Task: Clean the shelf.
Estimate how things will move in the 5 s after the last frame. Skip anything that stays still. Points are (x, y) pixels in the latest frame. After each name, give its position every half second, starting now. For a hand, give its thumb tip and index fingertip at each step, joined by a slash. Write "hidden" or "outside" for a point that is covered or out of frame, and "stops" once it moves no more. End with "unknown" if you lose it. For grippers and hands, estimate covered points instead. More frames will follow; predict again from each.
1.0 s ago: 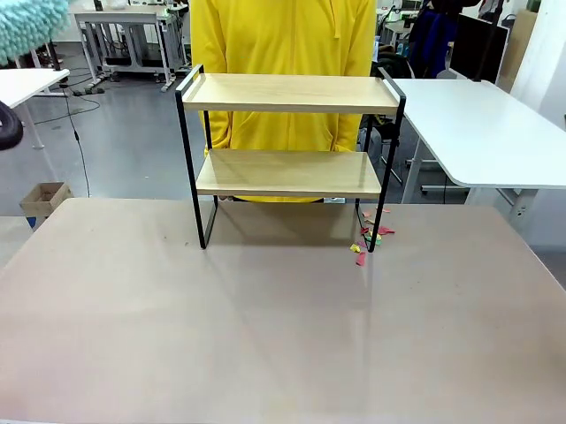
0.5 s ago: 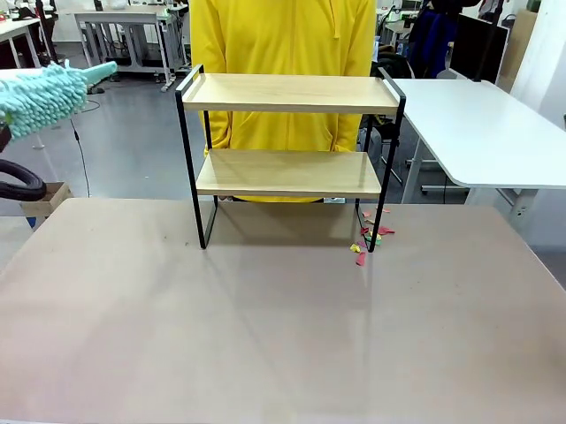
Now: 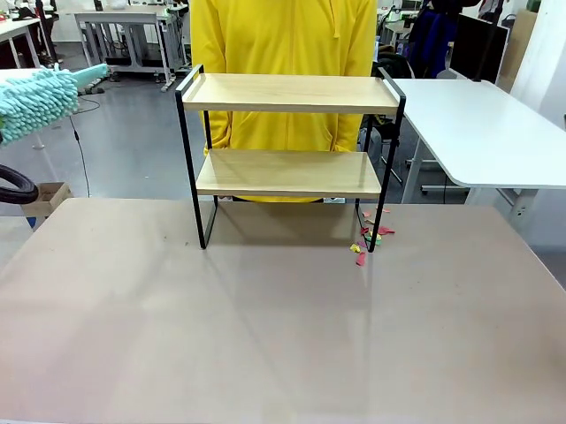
teal fluffy duster: (36, 99) (39, 102) (42, 101) (44, 104) (47, 108) (51, 113) (54, 117) (62, 120) hidden hidden hidden
human hand: outside (184, 185)/(177, 191) (73, 56)/(86, 94) (79, 67)/(90, 96) (84, 78)/(94, 98) (90, 84)/(101, 102) (94, 86)/(105, 103) (105, 91)/(115, 108) outside outside outside

